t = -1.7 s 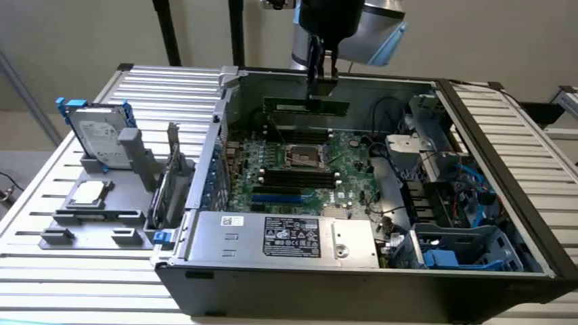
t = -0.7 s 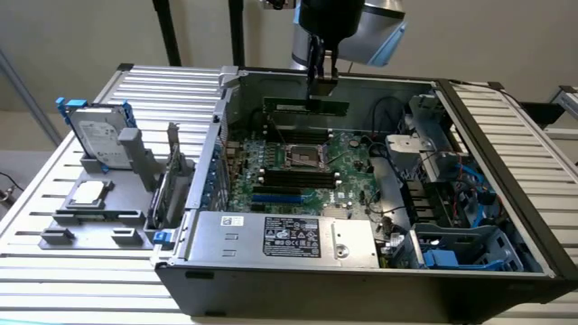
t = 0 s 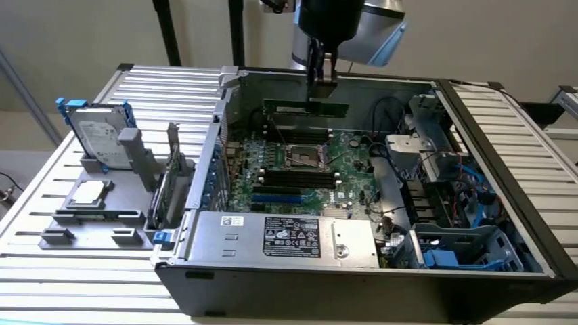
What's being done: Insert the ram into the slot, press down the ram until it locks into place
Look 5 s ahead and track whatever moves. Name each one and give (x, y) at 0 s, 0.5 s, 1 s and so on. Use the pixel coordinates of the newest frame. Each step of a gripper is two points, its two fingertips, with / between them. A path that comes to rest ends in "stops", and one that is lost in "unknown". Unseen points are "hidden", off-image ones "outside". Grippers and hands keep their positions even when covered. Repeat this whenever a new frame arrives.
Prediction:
green RAM stick: (305, 108) (305, 113) (304, 118) (304, 124) (304, 131) (304, 135) (303, 140) (303, 145) (303, 151) (302, 155) (302, 160)
gripper: (310, 110)/(310, 111) (309, 114)/(310, 116) (309, 119)/(309, 121) (309, 126)/(309, 127) (309, 132)/(309, 133) (308, 137)/(308, 139) (308, 142)/(308, 144) (307, 147)/(307, 149) (306, 152)/(307, 153) (306, 157)/(306, 158) (305, 161)/(306, 162)

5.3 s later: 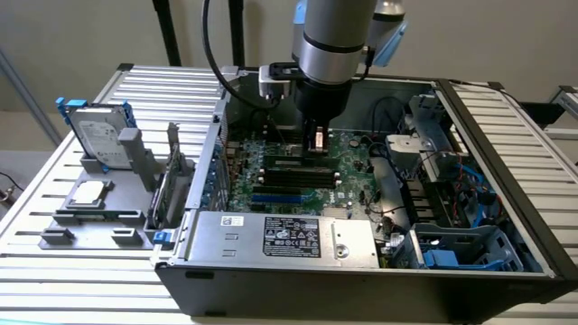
gripper: (305, 164)/(305, 165) (305, 167)/(305, 169) (304, 171)/(304, 172) (304, 173)/(304, 175) stops

